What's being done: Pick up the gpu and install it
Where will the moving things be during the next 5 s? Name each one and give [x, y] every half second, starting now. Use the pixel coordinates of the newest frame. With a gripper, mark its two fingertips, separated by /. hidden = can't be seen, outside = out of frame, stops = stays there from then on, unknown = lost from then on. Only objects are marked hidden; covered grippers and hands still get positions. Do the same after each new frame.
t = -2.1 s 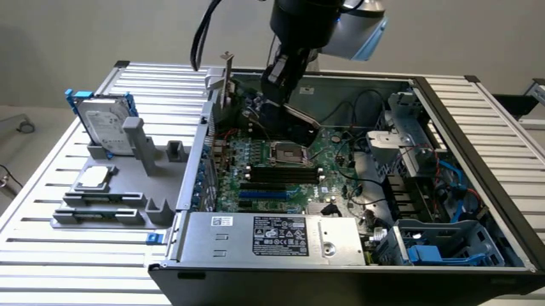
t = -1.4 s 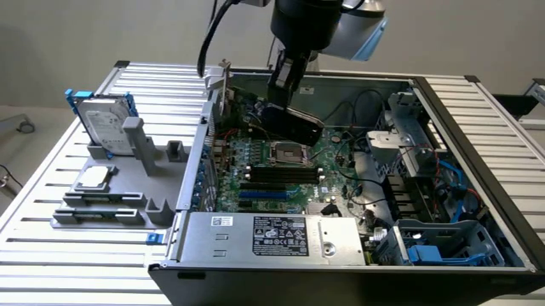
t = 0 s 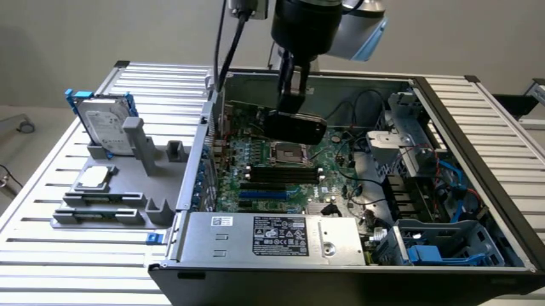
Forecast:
graphics card with black cooler: [277, 122] [277, 124] [277, 127] [278, 130] [277, 134] [277, 139] [275, 144] [274, 149] [272, 154] [270, 158] [269, 163]
gripper: [280, 115]/[280, 122] [281, 117]/[282, 124] [282, 119]/[283, 126] [282, 122]/[283, 129] [282, 126]/[283, 133] [281, 130]/[282, 138] [278, 138]/[279, 145] [277, 142]/[278, 150] [275, 147]/[276, 154] [274, 151]/[275, 158] [273, 155]/[274, 163]

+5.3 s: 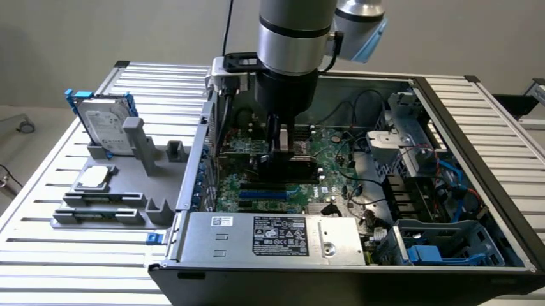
graphics card with black cooler: [268, 166] [266, 169] [265, 172] [264, 174] [263, 176] [262, 178] stops
gripper: [272, 158]/[273, 165] [271, 162]/[272, 169] [271, 166]/[271, 173] [270, 168]/[271, 175] [269, 169]/[270, 177] [268, 171]/[268, 178] [268, 172]/[268, 180] stops

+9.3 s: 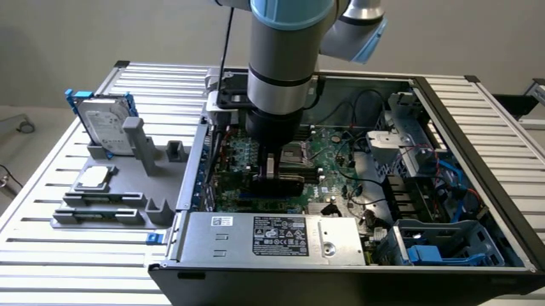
gripper: [263, 176]/[264, 184] [263, 176]/[263, 184] [263, 176]/[263, 185] [263, 169]/[264, 190] [263, 165]/[264, 189] [263, 157]/[264, 182] [264, 148]/[264, 173] [264, 147]/[264, 167] [264, 152]/[264, 163] [264, 157]/[264, 158] [264, 157]/[264, 158]

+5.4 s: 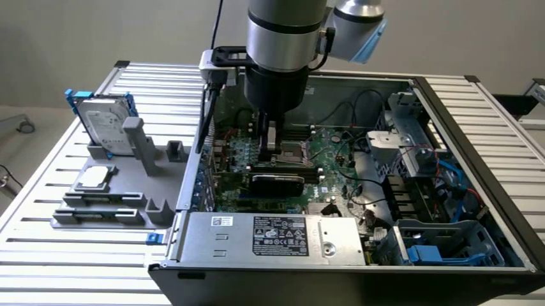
gripper: [264, 157]/[264, 158] [264, 158]/[264, 158] [263, 161]/[263, 162] [262, 164]/[262, 164] [261, 166]/[261, 166] stops

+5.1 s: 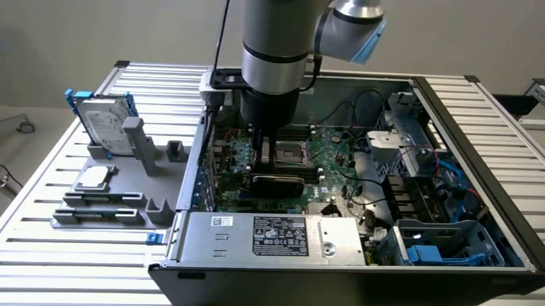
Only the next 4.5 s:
gripper: [260, 167]/[260, 168] [255, 166]/[255, 166] [250, 166]/[250, 166] [243, 166]/[243, 166] [238, 167]/[238, 168] [236, 171]/[236, 171] [233, 172]/[233, 172] [229, 172]/[229, 172] [228, 168]/[228, 169] [226, 167]/[226, 167]

